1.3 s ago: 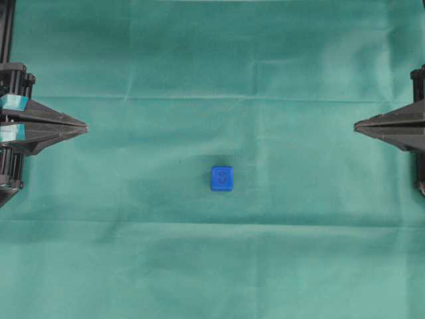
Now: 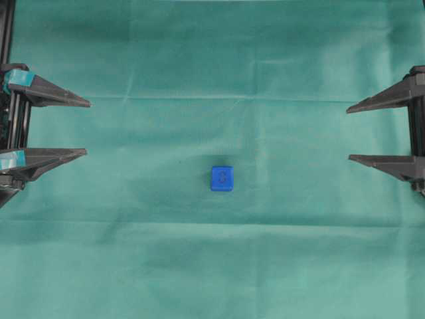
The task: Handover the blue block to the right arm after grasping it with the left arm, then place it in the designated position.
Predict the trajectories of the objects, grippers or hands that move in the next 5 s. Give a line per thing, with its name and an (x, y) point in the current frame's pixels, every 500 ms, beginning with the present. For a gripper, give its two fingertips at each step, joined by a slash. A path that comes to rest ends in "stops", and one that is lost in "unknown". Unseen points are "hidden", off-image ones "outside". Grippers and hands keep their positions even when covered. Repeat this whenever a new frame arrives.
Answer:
robot's left gripper: (95, 93)/(87, 156) (100, 93)/(92, 156) (164, 93)/(159, 158) (222, 94)/(218, 160) (223, 106)/(219, 168) (217, 117)/(213, 175) (216, 118)/(212, 176) (216, 118)/(212, 176) (217, 118)/(213, 176) (222, 123)/(219, 179) (229, 137)/(226, 188)

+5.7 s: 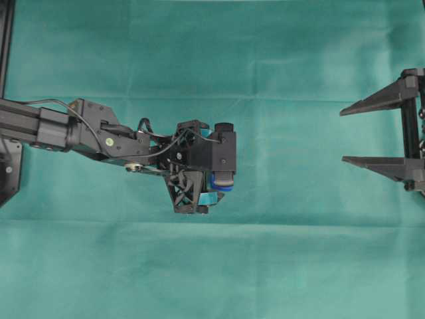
blue block: (222, 179) (222, 179) (222, 179) (222, 175) (223, 171) (224, 166) (229, 154) (227, 142) stops
robot's left gripper: (232, 153)/(230, 198) (234, 156)/(232, 199) (234, 165)/(233, 189) (234, 167)/(233, 187) (233, 165)/(232, 185) (236, 151)/(234, 174) (245, 138)/(243, 164) (241, 123)/(240, 153) stops

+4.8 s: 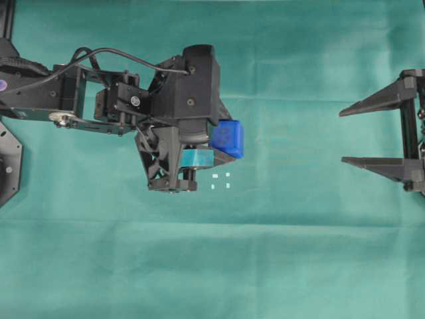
blue block: (226, 139) (226, 139) (224, 138) (217, 135) (202, 127) (199, 126) stops
robot's left gripper: (241, 120)/(239, 150) (241, 120)/(239, 150) (241, 120)/(239, 150) (233, 117)/(231, 147) (214, 109)/(212, 141) stops
robot's right gripper: (348, 164)/(344, 107) (348, 164)/(344, 107) (348, 164)/(344, 107) (347, 165)/(344, 108) (348, 164)/(344, 106) (343, 165)/(340, 107) (322, 164)/(319, 105) (320, 169)/(315, 109) (326, 160)/(326, 114) (325, 156)/(327, 117) (325, 156)/(328, 117)

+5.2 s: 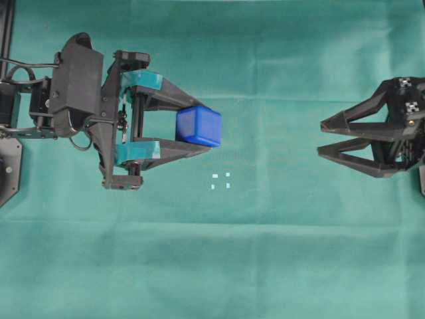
blue block: (199, 126) (199, 126) (199, 126) (198, 126) (198, 126) (197, 126) (197, 123) (197, 121) (197, 121) (206, 121) (261, 117)
robot's left gripper: (214, 109)/(211, 141) (214, 109)/(211, 141) (214, 109)/(211, 141) (214, 109)/(211, 141) (213, 110)/(211, 141) (213, 110)/(211, 141) (211, 109)/(210, 140) (211, 109)/(209, 140) (212, 99)/(207, 162) (200, 93)/(195, 161) (176, 92)/(170, 159)
robot's right gripper: (325, 156)/(328, 117) (325, 157)/(327, 118) (322, 156)/(324, 117) (270, 153)/(263, 119) (211, 149)/(192, 121) (194, 145)/(174, 118) (194, 133)/(180, 116) (194, 133)/(180, 115) (194, 132)/(181, 114) (207, 133)/(194, 115) (259, 134)/(252, 114)

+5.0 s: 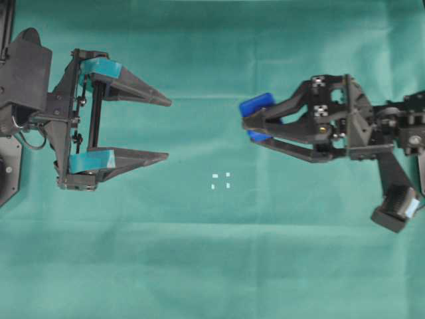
blue block: (261, 117) (266, 118) (269, 120) (273, 123) (276, 125) (276, 125) (276, 125) (277, 124) (285, 130) (283, 140) (273, 151)
robot's right gripper: (258, 134)/(251, 115) (263, 135)/(256, 112) (264, 143)/(260, 104) (264, 142)/(265, 102) (265, 141)/(266, 102) (265, 140)/(266, 101) (265, 140)/(266, 101) (265, 141)/(266, 102) (272, 145)/(277, 109) (279, 150)/(285, 117) (276, 154)/(282, 121)

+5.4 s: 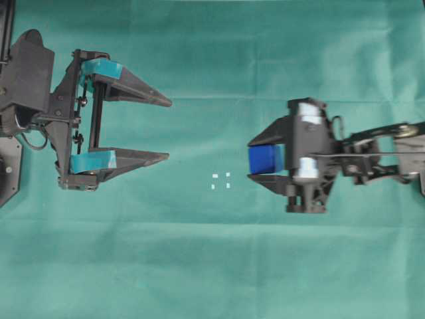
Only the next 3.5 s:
blue block: (266, 159) (247, 168) (227, 176) (212, 183) (213, 182) (224, 182) stops
robot's right gripper: (251, 171)/(254, 141) (225, 183)/(227, 157) (206, 191)/(208, 166) (204, 194)/(206, 169) (204, 193)/(206, 169) (205, 199)/(209, 160) (207, 187)/(212, 149) (228, 155)/(236, 111)

